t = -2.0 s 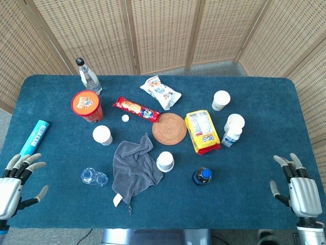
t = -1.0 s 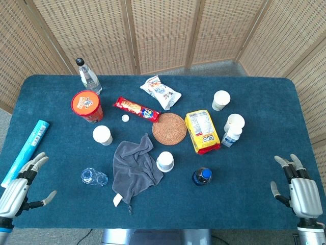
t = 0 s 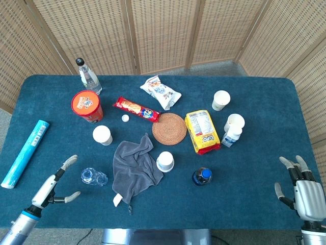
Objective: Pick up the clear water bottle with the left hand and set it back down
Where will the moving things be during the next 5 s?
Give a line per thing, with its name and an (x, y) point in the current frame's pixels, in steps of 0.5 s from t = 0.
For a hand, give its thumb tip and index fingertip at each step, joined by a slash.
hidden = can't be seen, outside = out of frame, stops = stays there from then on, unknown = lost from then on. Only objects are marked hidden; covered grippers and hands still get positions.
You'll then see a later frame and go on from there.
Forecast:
clear plastic water bottle: (95, 177) (95, 177) (95, 177) (93, 176) (90, 174) (71, 163) (58, 154) (57, 147) (59, 141) (58, 138) (57, 137)
left robot hand: (80, 192)/(77, 158) (87, 190)/(86, 156) (95, 189)/(97, 156) (97, 186)/(101, 159) (94, 181)/(100, 164) (78, 170)/(83, 155) (66, 160)/(65, 144) (65, 153)/(61, 135) (64, 149)/(63, 130) (62, 146)/(62, 126) (63, 144)/(63, 125)
right robot hand: (277, 183)/(281, 158) (279, 184)/(283, 159) (282, 185)/(287, 159) (283, 186)/(289, 160) (284, 186)/(291, 160) (282, 185)/(288, 159) (281, 184)/(286, 158) (282, 185)/(288, 159) (283, 185)/(290, 159) (286, 186)/(293, 161) (288, 187)/(296, 163)

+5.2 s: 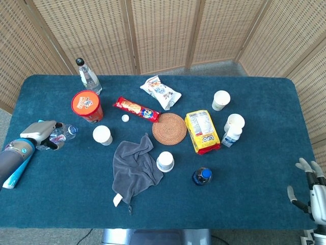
clear plastic water bottle: (57, 137) (58, 136) (59, 136) (62, 135) (65, 132) (67, 130) (68, 128) stops
left robot hand: (63, 143)/(63, 125) (64, 143)/(65, 124) (64, 143)/(65, 124) (66, 142)/(68, 123) (68, 140)/(71, 121) (70, 138)/(73, 119) (71, 136)/(75, 118) (70, 136)/(75, 118) (69, 135)/(75, 118) (71, 134)/(77, 118) (72, 135)/(79, 119)
right robot hand: (289, 187)/(296, 164) (291, 187)/(298, 164) (291, 187)/(299, 165) (293, 188)/(301, 166) (295, 189)/(303, 167) (296, 189)/(304, 167) (297, 190)/(306, 168) (298, 190)/(307, 168) stops

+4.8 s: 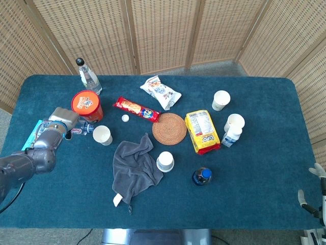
clear plastic water bottle: (69, 127) (69, 128) (70, 128) (69, 129) (71, 130) (75, 135) (84, 145) (87, 151) (81, 157) (82, 156) (85, 157)
left robot hand: (72, 135)/(78, 118) (71, 136)/(79, 119) (72, 136)/(79, 119) (71, 137)/(76, 119) (74, 137)/(75, 119) (82, 139)/(79, 121) (90, 149)/(86, 131) (92, 155)/(100, 144) (84, 162)/(96, 152) (85, 161)/(95, 150) (88, 162)/(98, 151)
right robot hand: (300, 190)/(309, 169) (300, 190)/(309, 169) (301, 190)/(310, 169) (301, 191)/(309, 169) (299, 190)/(307, 168) (294, 187)/(302, 165) (289, 185)/(296, 163) (289, 185)/(295, 163) (287, 184)/(294, 162) stops

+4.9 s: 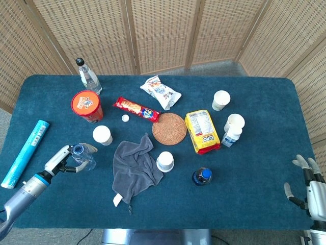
clear plastic water bottle: (84, 157) (89, 158) (92, 162) (93, 163) (92, 163) stops
left robot hand: (88, 162)/(97, 151) (92, 163)/(101, 153) (95, 167)/(104, 156) (96, 168)/(105, 156) (95, 169)/(104, 152) (94, 169)/(100, 149) (91, 171)/(97, 147) (86, 173)/(91, 146) (73, 175)/(77, 145) (56, 176)/(58, 146) (38, 178)/(36, 148)
right robot hand: (286, 183)/(293, 161) (287, 183)/(294, 161) (287, 183)/(294, 161) (288, 185)/(295, 162) (288, 185)/(295, 162) (288, 185)/(295, 163) (287, 185)/(294, 163) (285, 184)/(291, 162) (281, 182)/(287, 159) (281, 180)/(288, 157) (284, 180)/(290, 153)

